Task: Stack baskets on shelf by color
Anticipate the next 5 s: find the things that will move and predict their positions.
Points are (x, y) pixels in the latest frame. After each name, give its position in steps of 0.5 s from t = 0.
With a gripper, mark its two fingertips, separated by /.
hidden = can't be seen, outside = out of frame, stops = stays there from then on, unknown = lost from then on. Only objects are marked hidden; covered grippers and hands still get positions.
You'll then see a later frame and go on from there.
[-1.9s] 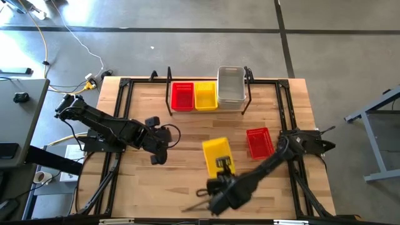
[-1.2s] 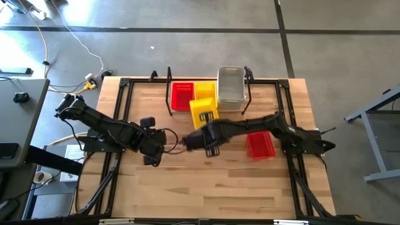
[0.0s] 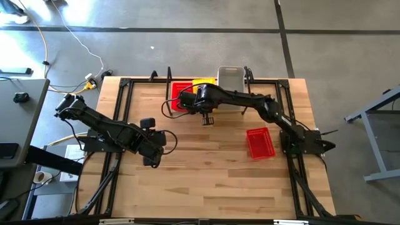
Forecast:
robot's left gripper: (158, 138)/(159, 144) (158, 138)/(159, 144) (158, 138)/(159, 144) (158, 138)/(159, 144) (158, 140)/(159, 146) (157, 144)/(158, 150) (161, 133)/(161, 139) (170, 133)/(171, 139) (183, 135)/(184, 141) (183, 133)/(184, 139) (184, 128)/(185, 134)
robot's right gripper: (205, 107)/(205, 107) (204, 106)/(204, 106) (204, 107)/(204, 103) (210, 109)/(211, 104) (212, 125)/(213, 120) (241, 135)/(243, 131) (260, 133)/(264, 131) (264, 141)/(268, 140) (267, 140)/(272, 140) (268, 141)/(272, 141) (267, 144)/(271, 143)

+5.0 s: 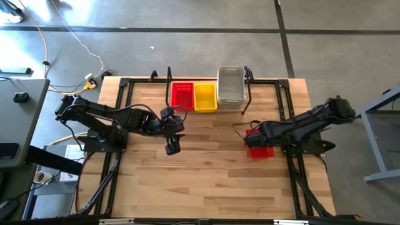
red plastic basket: (259, 143) (253, 143) (235, 140) (216, 138) (200, 134) (188, 129) (185, 129) (182, 130) (181, 131) (183, 132) (183, 124)
robot's left gripper: (184, 129)/(185, 134) (184, 126)/(185, 132) (184, 127)/(185, 132) (183, 134)/(184, 140) (182, 144)/(181, 150) (181, 147)/(180, 153) (180, 144)/(180, 150) (178, 143)/(178, 148) (178, 145)/(178, 146) stops
robot's right gripper: (267, 143)/(271, 143) (262, 145)/(263, 145) (248, 137)/(248, 137) (230, 136)/(230, 136) (208, 133)/(208, 133) (199, 127)/(199, 127) (195, 128)/(195, 128) (191, 132)/(191, 132) (191, 133)/(191, 133) (190, 133)/(195, 131) (197, 124)/(203, 121)

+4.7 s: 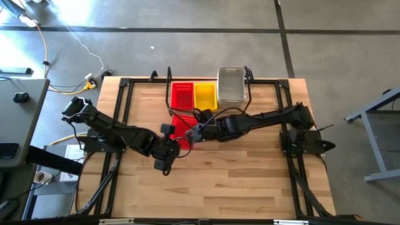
red plastic basket: (183, 133) (182, 117) (181, 100) (182, 93) (183, 92) (183, 95) stops
robot's left gripper: (175, 146)/(175, 146) (176, 139)/(176, 139) (176, 117)/(176, 117) (176, 105)/(176, 105) (177, 103)/(177, 103) (178, 106)/(178, 106) (178, 104)/(178, 105) (177, 103)/(177, 107) (176, 103)/(177, 109) (174, 110)/(175, 115) (166, 119)/(166, 124)
robot's right gripper: (193, 128)/(198, 126) (201, 120)/(206, 117) (211, 101)/(216, 97) (220, 87)/(225, 83) (222, 82)/(227, 77) (222, 82)/(227, 77) (222, 81)/(227, 77) (221, 81)/(226, 76) (222, 82)/(227, 78) (218, 89)/(223, 85) (212, 90)/(217, 86)

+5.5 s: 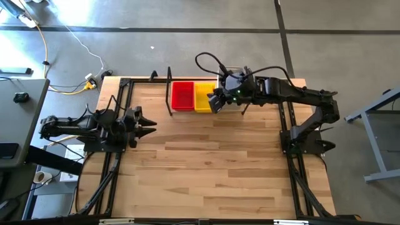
robot's right gripper: (208, 94)/(212, 91) (212, 93)/(216, 89) (238, 89)/(241, 83) (255, 106)/(256, 101) (255, 121)/(254, 115) (255, 125)/(255, 120) (252, 128)/(251, 123) stops

